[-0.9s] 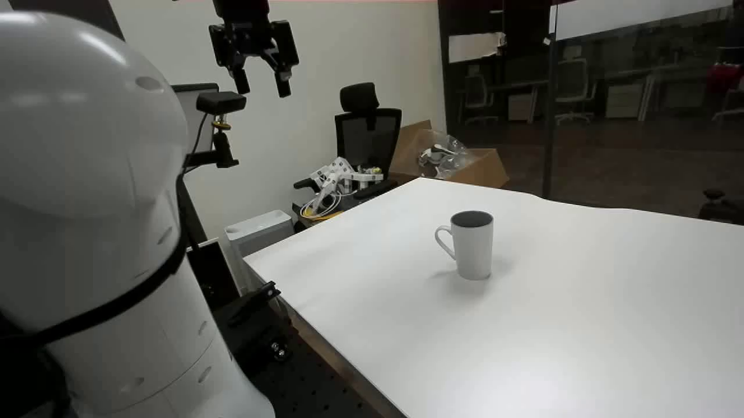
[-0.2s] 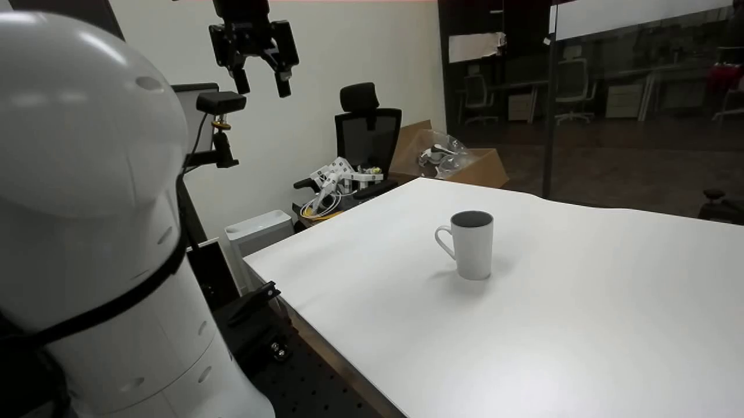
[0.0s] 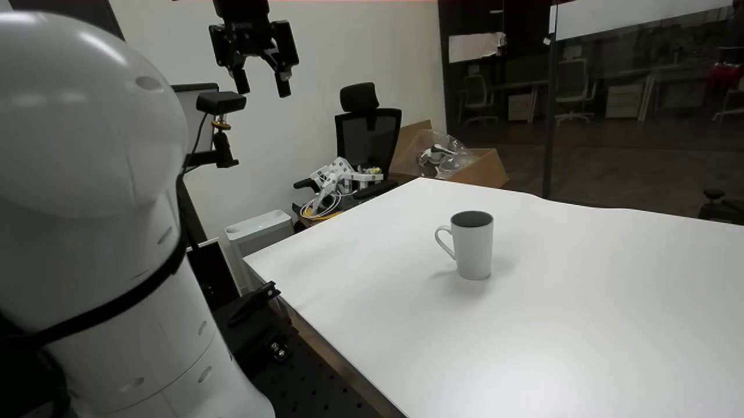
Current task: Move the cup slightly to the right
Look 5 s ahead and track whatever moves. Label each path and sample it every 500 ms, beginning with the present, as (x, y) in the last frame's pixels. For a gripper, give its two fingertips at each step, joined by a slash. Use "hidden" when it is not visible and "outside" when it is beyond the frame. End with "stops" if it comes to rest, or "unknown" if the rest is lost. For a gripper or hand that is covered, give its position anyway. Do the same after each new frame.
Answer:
gripper: (285, 95)/(247, 92) (286, 95)/(248, 92) (349, 98)/(314, 98) (378, 110)/(343, 109) (463, 116)/(431, 109) (510, 167)/(481, 159) (504, 173)/(466, 168) (500, 182)/(458, 178) (525, 204)/(480, 197) (528, 216)/(483, 209) (518, 227)/(474, 221)

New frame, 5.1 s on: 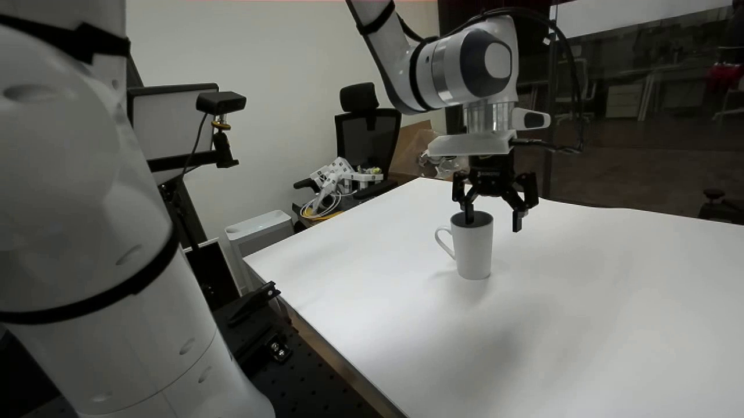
white mug: (471, 244) (471, 244) (472, 245) (470, 244) (465, 243) (478, 242) (503, 240) (529, 238) (545, 242) stops
gripper: (517, 229)/(473, 223) (519, 237)/(481, 232) (505, 237)/(490, 235) (493, 233)/(488, 232) (489, 232)/(485, 232) (495, 230)/(490, 229) (531, 221)/(526, 220) (556, 223)/(551, 221) (568, 236)/(563, 233) (571, 242)/(566, 239) (583, 239)/(562, 226)

